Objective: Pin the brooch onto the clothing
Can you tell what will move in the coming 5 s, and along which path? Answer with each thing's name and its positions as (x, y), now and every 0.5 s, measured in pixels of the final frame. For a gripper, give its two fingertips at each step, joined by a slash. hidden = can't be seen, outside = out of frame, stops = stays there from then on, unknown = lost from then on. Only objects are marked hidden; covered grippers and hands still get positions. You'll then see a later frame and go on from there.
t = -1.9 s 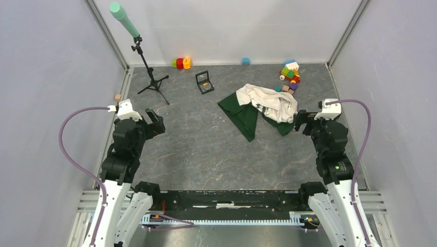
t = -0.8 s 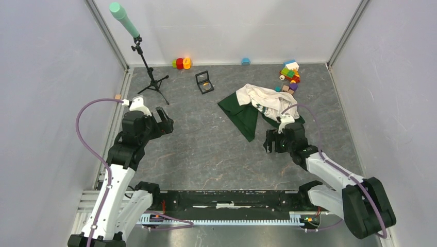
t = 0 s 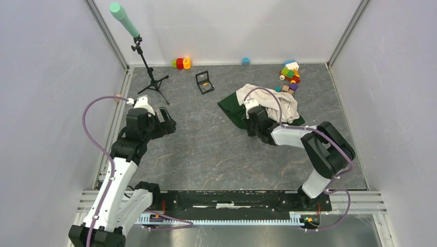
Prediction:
green and white Charlie Brown shirt: (262, 108) (261, 119) (238, 151) (221, 165) (218, 168) (219, 167) (219, 121) (225, 133) (228, 147) stops
robot's left gripper: (156, 127)/(174, 122) (164, 128)/(181, 123) (168, 129)/(184, 125) (175, 133)/(191, 129) (186, 157)/(203, 154) (197, 153)/(199, 153) (195, 112)/(195, 112) (179, 117)/(195, 117) (180, 150)/(198, 147) (175, 136)/(192, 130) (184, 125)/(198, 120)
robot's right gripper: (249, 128)/(250, 127) (246, 132)/(246, 132) (213, 169)/(213, 169) (213, 160)/(228, 144) (250, 151)/(267, 141) (249, 145)/(249, 145) (253, 96)/(253, 96) (293, 103)/(293, 103) (291, 129)/(291, 129) (285, 133)/(285, 133) (281, 138)/(281, 138)

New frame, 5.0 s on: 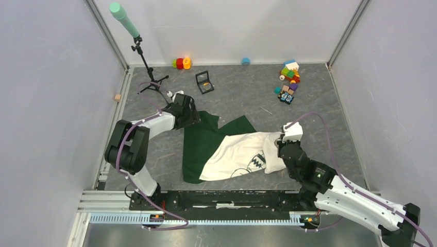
green and white Charlie Brown shirt: (228, 148) (227, 148) (229, 138) (255, 107) (246, 124) (251, 143) (256, 145) (256, 145) (256, 145) (255, 141) (254, 138)
robot's left gripper: (184, 125)/(198, 120) (189, 120)/(190, 120) (184, 93)/(184, 93) (139, 42)/(139, 42) (133, 31)/(133, 31) (211, 65)/(224, 64) (208, 103)/(225, 105) (195, 148)/(211, 146) (200, 147)/(216, 146) (207, 152)/(221, 151) (212, 146)/(225, 145)
robot's right gripper: (281, 138)/(281, 138) (277, 141)/(277, 141) (290, 117)/(290, 117) (355, 94)/(355, 94) (364, 93)/(364, 93) (326, 124)/(340, 129) (303, 119)/(328, 124) (261, 133)/(281, 128) (249, 133)/(263, 128) (241, 122)/(253, 118) (240, 112)/(256, 106)

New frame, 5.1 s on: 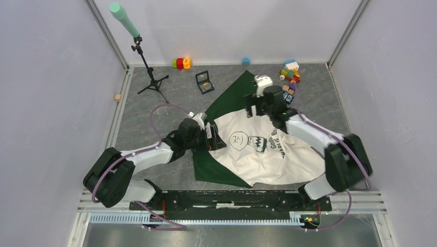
robot's left gripper: (212, 147)/(226, 145) (216, 147)/(230, 146) (217, 143)/(230, 143) (208, 142)/(222, 140) (214, 135)/(230, 136) (256, 164)/(269, 173) (264, 179)/(272, 189) (263, 184)/(270, 195) (264, 160)/(274, 175) (216, 115)/(234, 119) (205, 89)/(221, 86)
robot's right gripper: (248, 108)/(265, 102) (285, 131)/(304, 133) (301, 138)/(303, 138) (326, 139)/(333, 141) (308, 119)/(329, 123) (291, 121)/(303, 123) (292, 121)/(303, 124) (291, 107)/(305, 110) (292, 99)/(309, 101) (283, 119)/(300, 118) (267, 143)/(282, 141)

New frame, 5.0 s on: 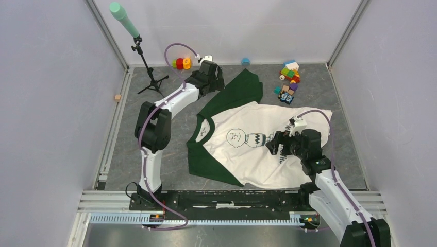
robot's left gripper: (205, 88)/(221, 85) (204, 83)/(218, 82) (203, 87)/(216, 87) (203, 86)/(215, 86) (203, 87)/(214, 86) (202, 86)/(212, 86) (203, 87)/(210, 87) (202, 86)/(210, 85) (206, 94)/(214, 95) (223, 124)/(230, 125) (228, 149)/(235, 154)
robot's right gripper: (267, 143)/(282, 141) (268, 142)/(283, 139) (268, 144)/(283, 141) (268, 145)/(282, 142) (268, 145)/(282, 142) (269, 145)/(282, 142) (269, 145)/(281, 142) (269, 145)/(281, 142) (268, 145)/(280, 142) (263, 145)/(274, 142) (256, 152)/(264, 150)

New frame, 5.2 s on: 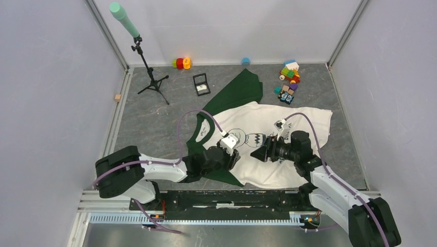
small round brooch: hidden hidden hidden hidden (247, 153) (245, 155) (244, 156) (244, 156) (243, 156) (236, 154) (231, 159)
robot's left gripper: (234, 150)/(240, 156) (239, 154)/(245, 161) (241, 156)/(247, 163) (235, 153)/(247, 164) (223, 152)/(240, 157) (229, 153)/(244, 150) (232, 157)/(244, 153) (238, 155)/(243, 152) (243, 154)/(243, 154) (229, 147)/(229, 147) (227, 158)/(227, 158)
robot's right gripper: (251, 154)/(258, 152) (246, 156)/(251, 155) (243, 160)/(245, 159) (245, 157)/(245, 157) (250, 151)/(250, 151) (246, 155)/(246, 155) (243, 155)/(243, 155) (242, 156)/(242, 156) (242, 157)/(242, 157) (237, 159)/(251, 146) (232, 162)/(239, 147)

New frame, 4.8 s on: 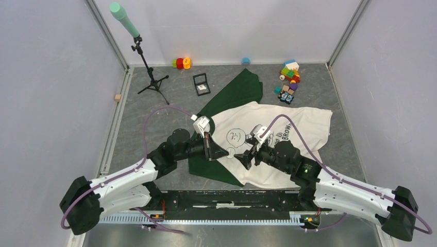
small round brooch: (231, 153) (230, 172) (234, 187) (236, 188) (236, 188) (236, 187) (234, 167) (237, 152) (241, 139) stops
robot's left gripper: (228, 153)/(228, 153) (228, 172)/(228, 172) (232, 185)/(232, 185) (234, 186)/(234, 186) (234, 186)/(234, 186) (234, 184)/(234, 184) (229, 160)/(234, 174) (237, 149)/(243, 162) (241, 144)/(244, 152) (241, 142)/(243, 147) (243, 143)/(243, 145)
robot's right gripper: (234, 155)/(244, 141) (233, 175)/(233, 161) (234, 180)/(232, 173) (234, 182)/(233, 176) (234, 182)/(234, 179) (234, 181)/(234, 180) (234, 167)/(234, 167) (239, 135)/(239, 135) (246, 133)/(246, 133) stops

